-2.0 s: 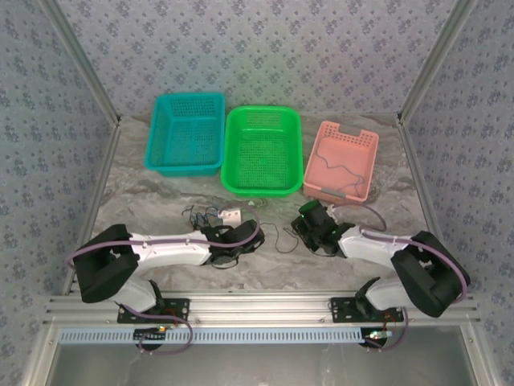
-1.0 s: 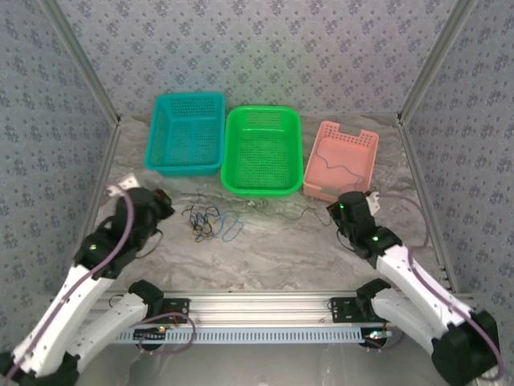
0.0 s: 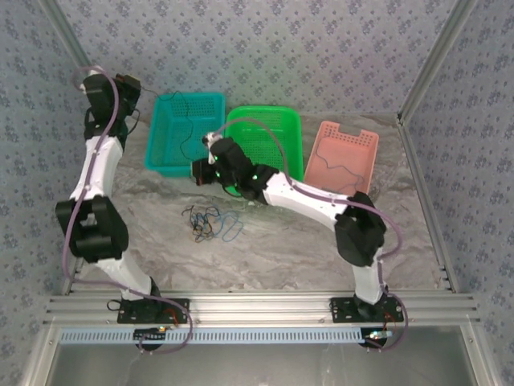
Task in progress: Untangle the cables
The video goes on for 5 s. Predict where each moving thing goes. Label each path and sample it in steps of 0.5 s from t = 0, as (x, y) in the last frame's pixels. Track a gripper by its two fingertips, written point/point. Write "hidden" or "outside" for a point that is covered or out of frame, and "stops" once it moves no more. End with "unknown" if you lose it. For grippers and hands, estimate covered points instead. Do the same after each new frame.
black cable: (179, 120) (183, 130) (186, 141) stops
blue cable: (228, 226) (228, 226) (228, 226) (228, 226) (228, 226) (227, 226) (227, 226) (247, 215) (343, 195) (306, 203) (284, 210)
robot's left gripper: (134, 80)/(134, 80) (160, 100)/(169, 84) (144, 125)/(159, 108) (186, 232)/(201, 225) (187, 236)/(202, 229) (185, 231)/(198, 223) (191, 231)/(199, 227) (190, 229)/(190, 229) (190, 229)/(190, 229) (195, 200)/(210, 192) (223, 220)/(236, 207)
robot's right gripper: (195, 166)/(195, 166) (192, 147)/(198, 147) (203, 170)/(215, 168) (231, 226)/(243, 225) (235, 228)/(247, 227) (237, 223)/(251, 223) (239, 225)/(241, 225) (278, 210)/(279, 210) (354, 188)/(354, 188) (322, 185)/(322, 185) (294, 190)/(294, 190)

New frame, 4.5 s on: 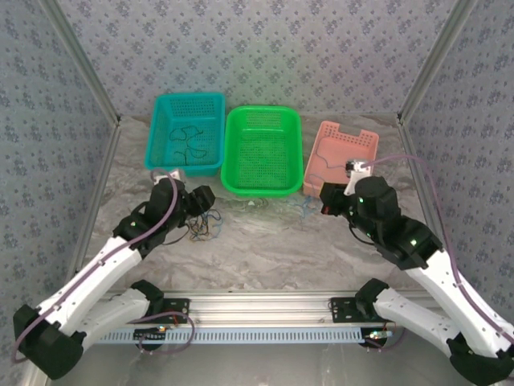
blue cable: (306, 203) (284, 210) (262, 217) (256, 223) (246, 234) (242, 231) (245, 239) (247, 246) (247, 243) (246, 234) (245, 225)
robot's left gripper: (194, 200)/(210, 193) (223, 220)/(236, 207) (242, 228)/(251, 212) (239, 218)/(239, 217) (222, 199)/(222, 199) (230, 195)/(230, 195) (235, 204)/(235, 204) (232, 220)/(232, 220) (228, 223)/(228, 223) (225, 223)/(225, 223) (187, 233)/(187, 233)
robot's right gripper: (323, 185)/(323, 185) (294, 190)/(295, 190) (280, 202)/(280, 202) (276, 206)/(276, 206) (267, 226)/(267, 226) (270, 235)/(279, 234) (264, 219)/(276, 220) (244, 222)/(254, 224) (253, 226)/(263, 228) (257, 222)/(258, 223) (319, 174)/(319, 174)

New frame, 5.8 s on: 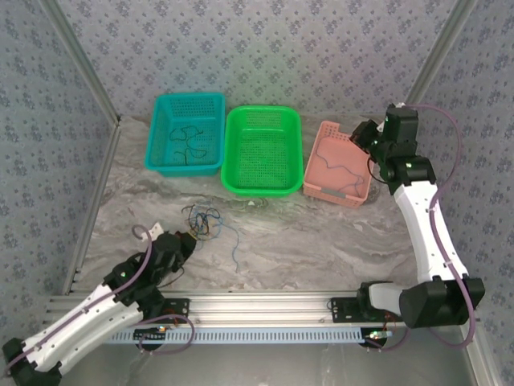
blue cable: (220, 232) (231, 234) (231, 229) (231, 229) (231, 229) (236, 222) (273, 186) (325, 150) (338, 154) (338, 162) (339, 165)
robot's left gripper: (192, 238)/(192, 238) (212, 210)/(212, 210) (210, 208)/(210, 208) (200, 206)/(200, 206) (201, 195)/(201, 195) (212, 172)/(212, 172) (266, 131)/(266, 131) (320, 112)/(320, 112) (325, 117)/(343, 114) (307, 114)/(332, 111) (283, 103)/(310, 99)
robot's right gripper: (359, 129)/(359, 129) (275, 202)/(285, 204) (233, 255)/(251, 253) (233, 249)/(251, 250) (239, 239)/(251, 239) (244, 235)/(245, 235) (271, 205)/(271, 205) (325, 178)/(325, 178) (339, 174)/(339, 174) (344, 167)/(344, 168) (333, 165)/(343, 172)

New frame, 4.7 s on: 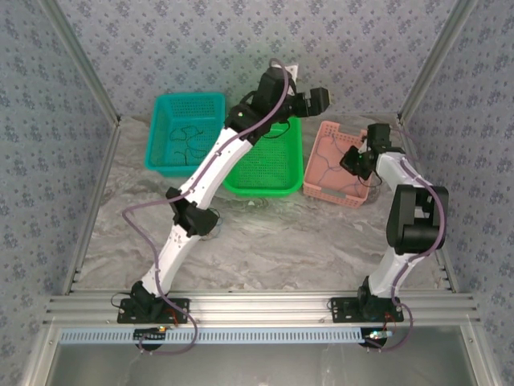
blue cable: (208, 225) (208, 225) (208, 225) (208, 225) (208, 225) (208, 225) (208, 225) (208, 225) (254, 217) (295, 214) (293, 215)
robot's left gripper: (298, 100)/(324, 97) (271, 107)/(298, 103) (260, 109)/(288, 107) (227, 147)/(254, 149) (174, 203)/(195, 193) (180, 244)/(191, 236) (190, 239)/(198, 233) (195, 235)/(195, 235) (180, 227)/(180, 227) (181, 214)/(181, 214) (215, 209)/(229, 207)
robot's right gripper: (343, 165)/(343, 166) (330, 157)/(342, 163) (284, 195)/(296, 196) (288, 190)/(302, 191) (245, 211)/(257, 209) (217, 226)/(228, 224) (213, 225)/(224, 225) (219, 226)/(219, 226) (264, 206)/(265, 206) (318, 199)/(318, 200) (308, 197)/(309, 197)

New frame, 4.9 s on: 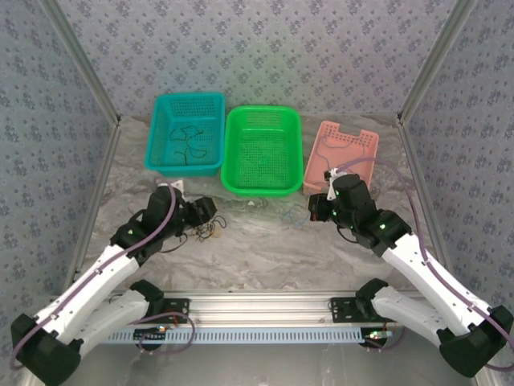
blue cable: (294, 216) (288, 211) (287, 212) (295, 206) (313, 204) (324, 186) (334, 170) stops
robot's left gripper: (199, 210)/(213, 205) (252, 215)/(270, 221) (260, 210)/(275, 216) (278, 218)/(278, 218) (306, 244)/(306, 244) (304, 224)/(322, 234) (222, 199)/(240, 200) (177, 213)/(193, 206) (178, 233)/(189, 224) (181, 223)/(194, 215) (182, 213)/(195, 206)
robot's right gripper: (311, 200)/(311, 200) (304, 188)/(304, 188) (300, 192)/(301, 192) (312, 175)/(313, 175) (322, 158)/(322, 158) (338, 147)/(338, 147) (346, 143)/(346, 143) (340, 145)/(351, 151) (239, 216)/(252, 214) (213, 233)/(224, 232) (220, 231)/(220, 231)

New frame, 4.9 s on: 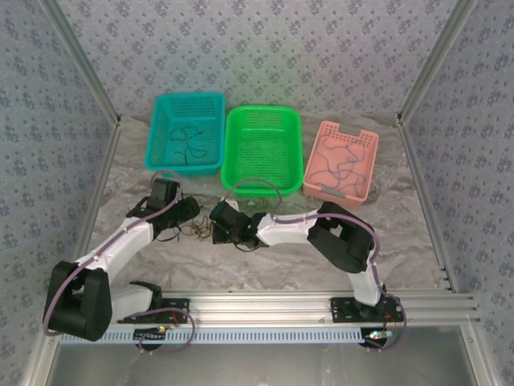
yellow cable: (202, 232) (215, 229) (272, 213) (324, 207) (299, 205) (273, 209) (264, 212) (251, 218) (236, 221) (233, 216) (249, 197)
black cable: (198, 226) (198, 226) (218, 223) (206, 222) (206, 225) (206, 225) (206, 225) (206, 223) (206, 220) stops
robot's left gripper: (181, 214)/(194, 207) (196, 216)/(200, 214) (185, 215)/(185, 215) (188, 215)/(188, 215) (208, 198)/(222, 196) (250, 204)/(265, 212) (256, 204)/(265, 210) (246, 185)/(246, 185) (252, 172)/(252, 172) (241, 163)/(254, 162) (199, 187)/(211, 186)
robot's right gripper: (218, 231)/(219, 231) (225, 232)/(226, 232) (293, 210)/(293, 210) (342, 206)/(342, 206) (315, 201)/(315, 201) (281, 206)/(281, 206) (274, 212)/(274, 211) (268, 217)/(269, 217) (237, 228)/(237, 228) (242, 224)/(242, 224) (261, 201)/(261, 201)

